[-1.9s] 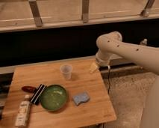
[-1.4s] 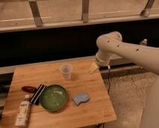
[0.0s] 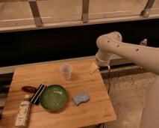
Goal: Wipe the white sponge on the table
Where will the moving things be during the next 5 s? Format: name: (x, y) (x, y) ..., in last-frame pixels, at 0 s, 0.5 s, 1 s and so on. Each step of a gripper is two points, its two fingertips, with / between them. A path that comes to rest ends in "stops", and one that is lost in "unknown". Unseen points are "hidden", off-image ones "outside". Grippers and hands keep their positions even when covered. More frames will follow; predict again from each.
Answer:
robot's right gripper: (91, 73)/(104, 65) (91, 73)/(104, 65) (91, 73)/(104, 65) (91, 73)/(104, 65) (86, 79)/(97, 69) (82, 90)/(93, 79) (82, 90)/(93, 79) (80, 93)/(90, 82) (82, 95)/(92, 85) (80, 98)/(91, 88) (81, 99)/(89, 91)

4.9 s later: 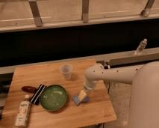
blue-gray sponge: (81, 98) (81, 99) (81, 100) (81, 100) (92, 96) (86, 98) (80, 100) (81, 102) (89, 99) (86, 93) (81, 96)
robot's right gripper: (80, 99)/(90, 90) (83, 98)/(86, 95) (84, 97)/(85, 96) (85, 95)/(86, 94) (96, 91)/(96, 91) (93, 87)/(93, 86) (83, 87)/(83, 86) (83, 97)/(84, 96) (92, 94)/(93, 93) (91, 84)/(91, 83) (85, 87)/(86, 87)

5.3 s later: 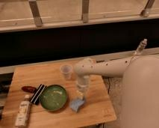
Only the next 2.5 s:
blue-gray sponge: (78, 104) (78, 111) (79, 107) (80, 103) (79, 101) (78, 102)
robot's right gripper: (82, 96)/(82, 96) (82, 104)/(83, 103) (85, 95)/(86, 94) (84, 89)/(85, 88) (80, 99)/(87, 91) (77, 99)/(86, 88)

